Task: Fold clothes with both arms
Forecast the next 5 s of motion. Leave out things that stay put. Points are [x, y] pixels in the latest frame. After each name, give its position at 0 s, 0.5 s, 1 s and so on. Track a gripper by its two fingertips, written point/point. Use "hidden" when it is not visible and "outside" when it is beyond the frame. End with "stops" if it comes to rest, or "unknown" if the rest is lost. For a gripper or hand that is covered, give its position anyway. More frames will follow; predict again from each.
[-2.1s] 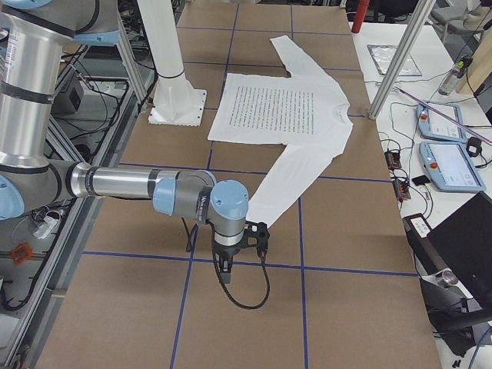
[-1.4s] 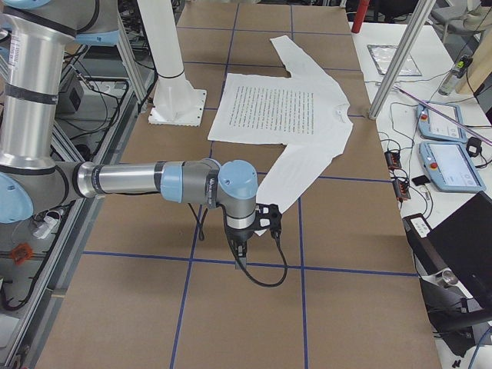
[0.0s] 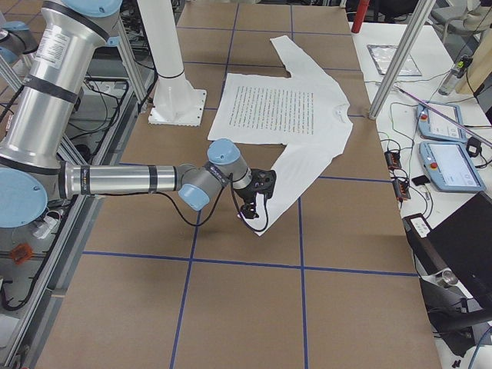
white long-sleeved shirt with printed text: [290, 121] [290, 121] [290, 121] [290, 121] [290, 121] [290, 120] [291, 119] [291, 117] [291, 113] [289, 109] [288, 107]
robot's right gripper: [263, 195]/[258, 217] [255, 194]/[249, 211] [252, 205]/[247, 217] [250, 211]/[244, 223] [248, 213]/[243, 224] [246, 216]/[244, 220] [253, 203]/[252, 203] [291, 162]/[291, 163] [319, 104]/[319, 104] [322, 67]/[322, 67] [309, 66]/[309, 66]

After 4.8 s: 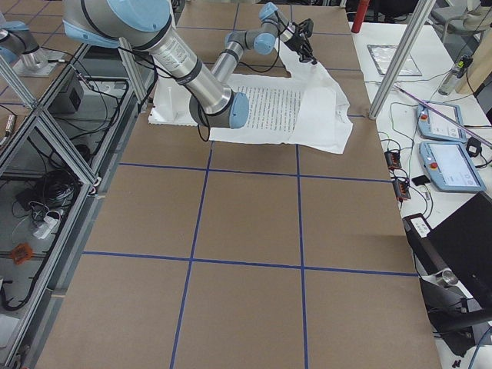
robot's left gripper: outside outside outside outside outside outside [281, 15]/[276, 21] [276, 30]/[272, 36] [275, 33]/[271, 39] [276, 37]/[273, 42] [275, 39]/[272, 43]
robot's right gripper: [315, 64]/[315, 64] [300, 68]/[300, 69] [290, 67]/[290, 69] [295, 65]/[293, 76] [317, 75]/[314, 87] [321, 108]/[324, 125] [301, 144]/[305, 163] [296, 151]/[300, 171] stops

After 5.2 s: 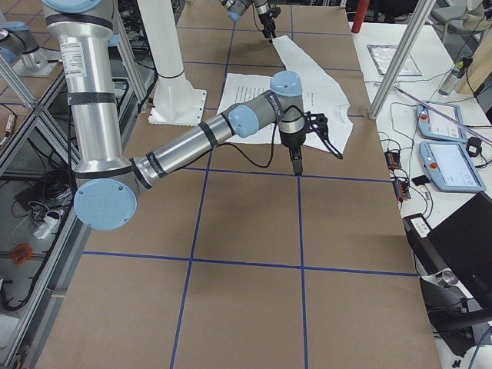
robot's left gripper: [274, 39]/[271, 44] [273, 42]/[272, 43] [274, 41]/[274, 41] [281, 42]/[281, 42] [298, 50]/[298, 50] [298, 63]/[298, 63] [285, 88]/[285, 88] [278, 96]/[275, 98] [291, 77]/[284, 83] [308, 45]/[299, 51] [310, 30]/[299, 37]
robot's right gripper: [295, 155]/[299, 174] [295, 154]/[299, 174] [295, 154]/[299, 173] [295, 154]/[299, 174] [295, 155]/[299, 174] [295, 155]/[299, 175] [296, 155]/[299, 175] [298, 152]/[301, 172] [302, 129]/[304, 146] [302, 113]/[301, 126] [297, 98]/[294, 108]

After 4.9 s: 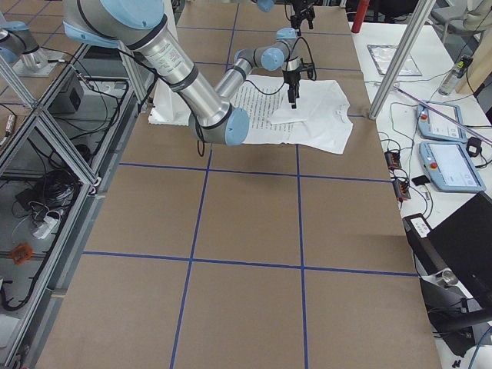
robot's right gripper: [297, 99]/[295, 109] [290, 98]/[287, 105] [286, 103]/[284, 107] [283, 107]/[282, 110] [283, 107]/[282, 111] [284, 108]/[283, 112] [283, 110]/[283, 111] [286, 109]/[286, 109] [291, 121]/[291, 121] [289, 131]/[289, 131] [289, 135]/[289, 135]

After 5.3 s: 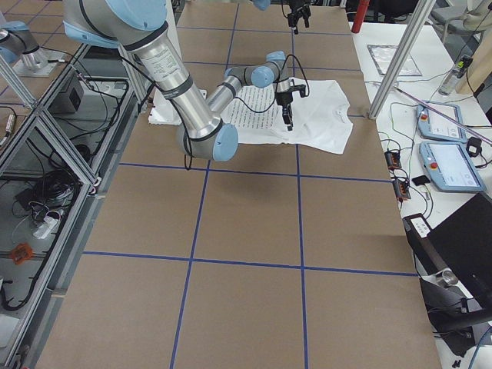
robot's left gripper: [306, 29]/[296, 35] [286, 32]/[278, 37] [263, 48]/[257, 54] [241, 65]/[239, 72] [236, 71]/[234, 76] [235, 72]/[233, 77] [233, 74]/[231, 77] [231, 75]/[230, 78] stops
robot's right gripper: [290, 128]/[290, 131] [273, 114]/[270, 126] [249, 114]/[245, 128] [241, 114]/[236, 128] [241, 115]/[236, 129] [241, 115]/[236, 129] [241, 116]/[236, 129] [241, 116]/[236, 130] [240, 117]/[235, 130] [231, 122]/[225, 134] [221, 130]/[217, 140]

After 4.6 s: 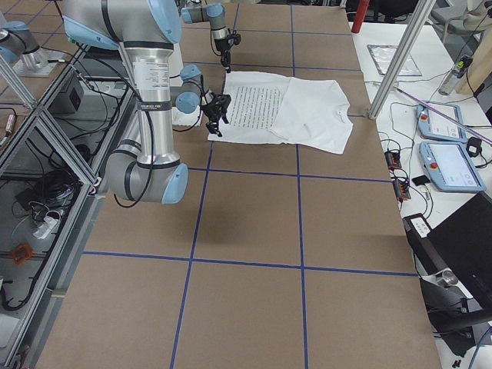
white long-sleeved shirt with printed text: [284, 111] [284, 111] [284, 111] [284, 111] [284, 111] [284, 111] [274, 106] [266, 104] [273, 106] [279, 107] [282, 108]
robot's left gripper: [229, 74]/[229, 74] [229, 74]/[229, 74] [229, 74]/[229, 74] [230, 73]/[230, 73] [230, 72]/[230, 72] [228, 69]/[228, 69] [218, 50]/[218, 50] [218, 39]/[218, 39] [249, 37]/[249, 38] [280, 39]/[280, 39] [298, 54]/[298, 54]
robot's right gripper: [227, 124]/[221, 136] [220, 132]/[216, 141] [217, 134]/[214, 143] [216, 135]/[213, 142] [215, 135]/[213, 139] [216, 134]/[216, 134] [206, 117]/[206, 118] [209, 105]/[209, 106] [234, 96]/[234, 96] [271, 98]/[271, 99] [298, 111]/[298, 112]

